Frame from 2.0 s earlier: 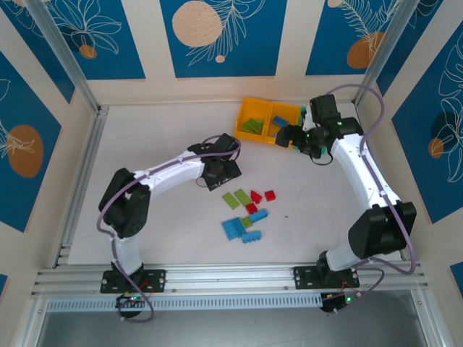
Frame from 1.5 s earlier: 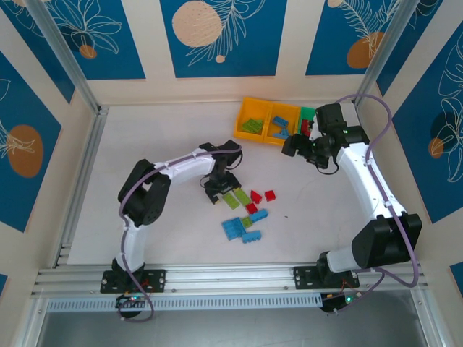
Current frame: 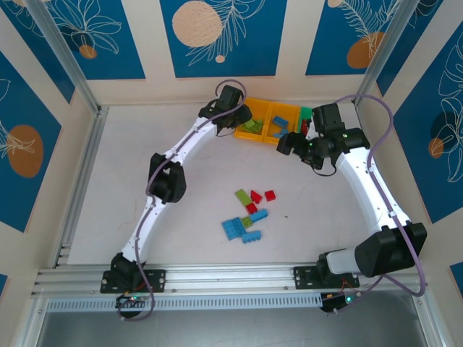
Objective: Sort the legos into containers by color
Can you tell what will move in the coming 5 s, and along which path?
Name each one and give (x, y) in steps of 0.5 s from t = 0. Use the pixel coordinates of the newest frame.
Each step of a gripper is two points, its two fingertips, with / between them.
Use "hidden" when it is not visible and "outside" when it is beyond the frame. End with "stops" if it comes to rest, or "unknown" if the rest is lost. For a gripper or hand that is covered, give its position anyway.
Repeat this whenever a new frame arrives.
flat green rectangular brick: (248, 123) (252, 121) (257, 119) stops
red square brick: (270, 195) (270, 195) (270, 195) hidden hidden hidden hidden hidden hidden (310, 123) hidden
long blue brick: (258, 215) (258, 215) (258, 215) (258, 215) (258, 215) (258, 215) (258, 215) (258, 215) (258, 215) (258, 215) (264, 193)
robot's left gripper: (244, 118)/(249, 115) (245, 105)/(259, 102) (228, 97)/(245, 102) (221, 138)/(235, 159) (225, 143)/(238, 164) (240, 147)/(250, 172) (247, 152)/(258, 176) (248, 153)/(259, 177) (243, 169)/(246, 198) (238, 175)/(241, 204) (235, 175)/(240, 203)
robot's right gripper: (281, 149)/(302, 159) (283, 150)/(304, 160) (271, 178)/(293, 183) (266, 198)/(281, 197) (270, 198)/(277, 198) (292, 154)/(299, 156) (304, 118)/(317, 124) (301, 138)/(315, 146) (260, 204)/(280, 202) (251, 217)/(273, 211) (254, 218)/(272, 213)

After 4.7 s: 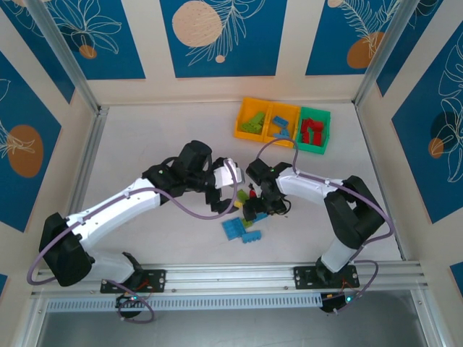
long blue brick: (258, 215) (268, 179) (277, 142) (280, 125) stops
red sloped brick: (255, 197) (255, 197) (255, 197) (255, 197) (255, 197) (255, 197) (256, 198) (258, 198) hidden hidden (314, 133)
red square brick: hidden hidden (251, 208) (251, 208) (251, 208) (251, 208) (251, 208) (256, 222) (258, 226) stops
robot's left gripper: (236, 175)/(240, 204) (235, 174)/(240, 202) (236, 168)/(243, 196) (230, 162)/(244, 186) (229, 163)/(245, 185) (226, 165)/(240, 190) (228, 170)/(238, 198) (227, 173)/(237, 200) (227, 171)/(238, 198) (228, 167)/(241, 192) (227, 166)/(241, 191)
robot's right gripper: (251, 218)/(271, 213) (257, 216)/(272, 212) (273, 153)/(288, 155) (276, 116)/(291, 121) (277, 112)/(296, 118) (268, 161)/(289, 164) (249, 199)/(266, 197) (254, 200)/(263, 199) (269, 182)/(274, 183) (311, 120)/(315, 123) (309, 128)/(321, 136)

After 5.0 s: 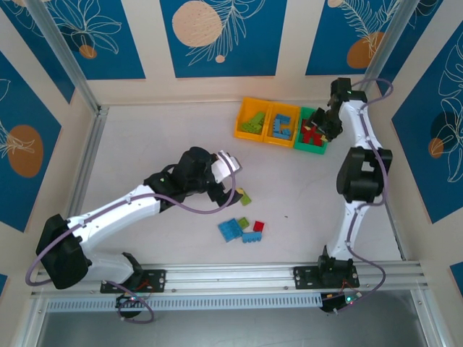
red square brick: (258, 226) (258, 226) (258, 226) (262, 225) (271, 218) (286, 190) (301, 157) (313, 130) stops
robot's left gripper: (227, 166)/(241, 191) (231, 171)/(241, 198) (231, 175)/(240, 202) (229, 177)/(238, 204) (226, 178)/(236, 205) (228, 176)/(239, 203) (228, 169)/(243, 193) (225, 161)/(249, 163) (222, 183)/(243, 177) (230, 196)/(246, 191) (238, 195)/(247, 193)
robot's right gripper: (309, 129)/(321, 136) (280, 191)/(296, 197) (254, 223)/(274, 224) (256, 229)/(274, 227) (269, 219)/(277, 219) (293, 159)/(299, 162) (306, 118)/(319, 124) (306, 131)/(321, 140) (296, 159)/(316, 171) (293, 162)/(314, 173) (285, 166)/(307, 176)

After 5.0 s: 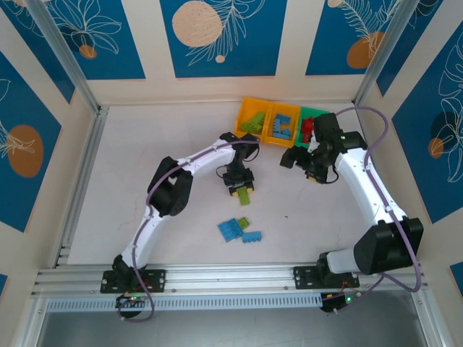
flat green rectangular brick: (244, 196) (252, 163) (255, 114) (252, 116) (250, 118) stops
small green square brick: (243, 223) (243, 223) (243, 223) (243, 223) (243, 223) (243, 223) (243, 223) (254, 215) (257, 212) (260, 209) (260, 163)
robot's left gripper: (238, 195)/(247, 193) (248, 161)/(255, 159) (248, 109)/(253, 104) (249, 101)/(263, 94) (236, 110)/(252, 126) (214, 159)/(223, 184) (214, 162)/(223, 188) (214, 165)/(223, 191) (217, 165)/(226, 190) stops
robot's right gripper: (285, 166)/(307, 176) (278, 166)/(297, 179) (277, 160)/(297, 174) (277, 162)/(297, 175) (254, 197)/(276, 199) (243, 220)/(257, 216) (241, 224)/(253, 220) (251, 214)/(262, 213) (250, 208)/(267, 205) (255, 210)/(263, 207) (260, 160)/(267, 160)

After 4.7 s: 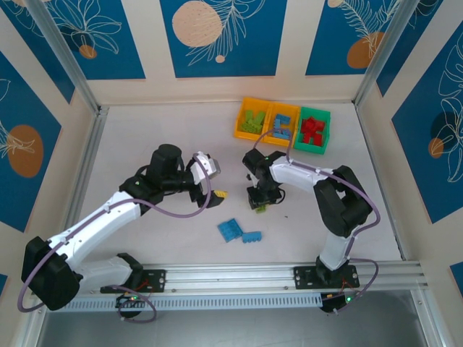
small green square brick: (260, 208) (260, 132) (257, 118) stops
long blue brick: (251, 236) (251, 236) (251, 236) (251, 236) (251, 236) (251, 236) (257, 222) (269, 138) (283, 117) (283, 125) (284, 131)
robot's left gripper: (217, 167)/(226, 193) (221, 160)/(231, 185) (223, 159)/(234, 182) (223, 160)/(235, 184) (222, 167)/(231, 192) (221, 179)/(226, 205) (221, 184)/(224, 211) (217, 169)/(226, 195) (204, 154)/(223, 170) (211, 158)/(230, 170) (229, 191)/(243, 210)
robot's right gripper: (257, 207)/(264, 205) (260, 123)/(267, 124) (249, 110)/(261, 113) (259, 143)/(273, 146) (250, 231)/(271, 227) (241, 239)/(265, 236) (249, 233)/(266, 232) (262, 138)/(276, 145) (277, 109)/(289, 118) (276, 98)/(293, 112) (270, 141)/(289, 155)

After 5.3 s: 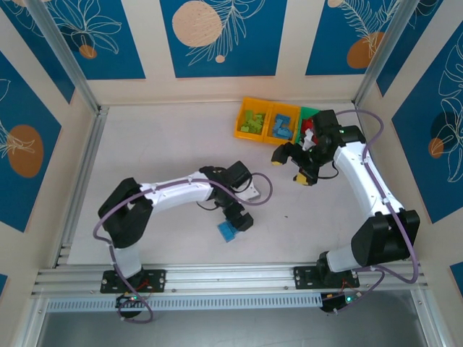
flat blue rectangular brick: (234, 224) hidden hidden hidden (254, 182) (254, 155) (263, 145) (274, 134) (282, 127) (288, 122) (289, 121)
robot's left gripper: (232, 206)/(246, 225) (231, 215)/(239, 229) (227, 216)/(237, 234) (230, 214)/(237, 226) (253, 173)/(260, 189) (251, 142)/(260, 155) (261, 139)/(269, 152) (261, 131)/(274, 151) (235, 136)/(254, 155) (204, 168)/(227, 183) (214, 207)/(233, 223)
robot's right gripper: (274, 164)/(294, 178) (275, 167)/(295, 181) (275, 170)/(295, 183) (276, 168)/(296, 182) (269, 158)/(282, 173) (258, 152)/(261, 168) (256, 139)/(257, 150) (260, 135)/(261, 142) (279, 102)/(284, 107) (278, 100)/(294, 109) (275, 136)/(290, 148)

